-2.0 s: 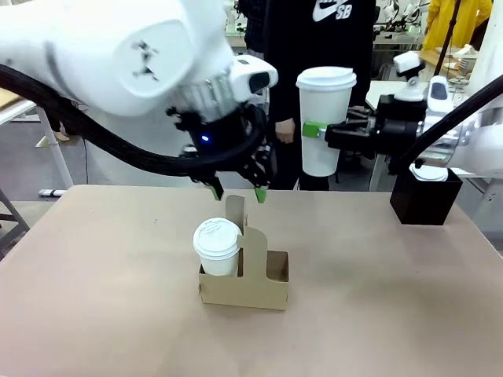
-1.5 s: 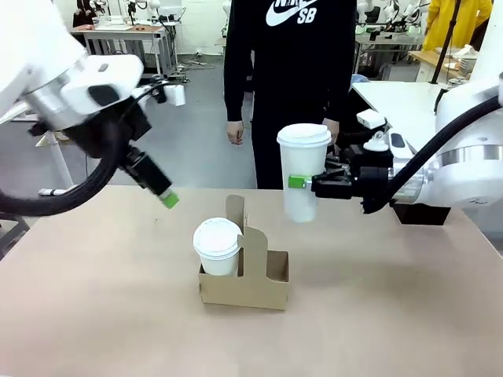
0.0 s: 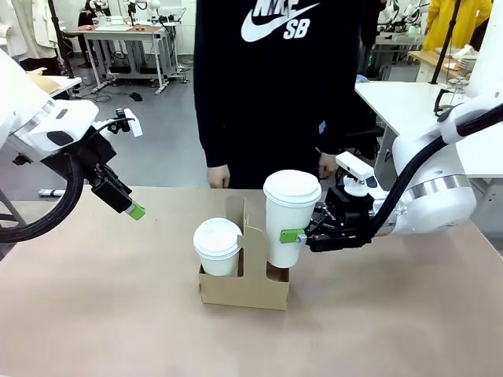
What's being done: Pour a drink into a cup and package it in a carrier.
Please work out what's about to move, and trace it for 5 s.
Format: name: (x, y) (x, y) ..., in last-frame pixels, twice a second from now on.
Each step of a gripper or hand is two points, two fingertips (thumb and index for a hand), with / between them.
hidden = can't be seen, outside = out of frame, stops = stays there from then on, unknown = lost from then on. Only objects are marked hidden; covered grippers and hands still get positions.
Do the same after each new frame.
white lidded paper cup: (289, 218) (283, 217) (278, 223) (277, 234) (276, 247) (277, 255) stops
right gripper: (281, 236)/(286, 216) (275, 235)/(280, 215) (270, 239)/(275, 219) (272, 252)/(274, 232) (274, 266)/(273, 245) (278, 270)/(272, 242) (288, 264)/(270, 229) (302, 255)/(288, 221) (332, 238)/(325, 206) (383, 211)/(383, 183) (412, 199)/(411, 174)
hand on the left: (226, 186)/(221, 190) (208, 189)/(203, 193) (204, 189)/(198, 194) (216, 188)/(211, 193) (233, 187)/(227, 191) stops
hand on the right: (321, 174)/(325, 178) (317, 179)/(322, 184) (319, 182)/(324, 186) (325, 184)/(329, 188) (331, 186)/(336, 189) (334, 186)/(339, 190) (332, 185)/(336, 189) (330, 186)/(335, 190) (328, 187)/(333, 190) stops

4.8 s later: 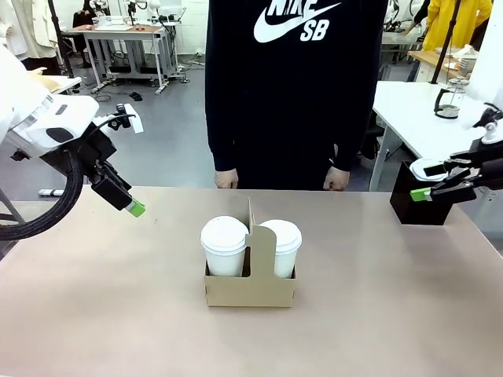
white lidded paper cup: (277, 255) (277, 255) (277, 255) (277, 255) (277, 252) (305, 185) (347, 121) (398, 102) (438, 101) (457, 103) (460, 103)
white lidded paper cup: (226, 253) (226, 253) (226, 253) (226, 253) (225, 246) (267, 185) (342, 129) (424, 106) hidden hidden hidden
brown cardboard cup carrier: (250, 265) (250, 265) (250, 265) (250, 265) (249, 260) (285, 195) (344, 136) (409, 112) (449, 105) (465, 106) (467, 107)
hand on the left: (236, 185)/(230, 189) (237, 185)/(231, 189) (239, 176)/(234, 180) (254, 182)/(234, 192) (259, 206)/(247, 215) (296, 152)/(288, 158) (355, 98)/(347, 103) (427, 76)/(421, 82) (467, 72)/(469, 76) (481, 76)/(491, 77) (421, 112)/(430, 113)
hand on the right: (325, 187)/(330, 189) (325, 185)/(329, 189) (326, 186)/(331, 189) (328, 182)/(330, 186) (313, 161)/(315, 165) outside outside outside outside outside outside

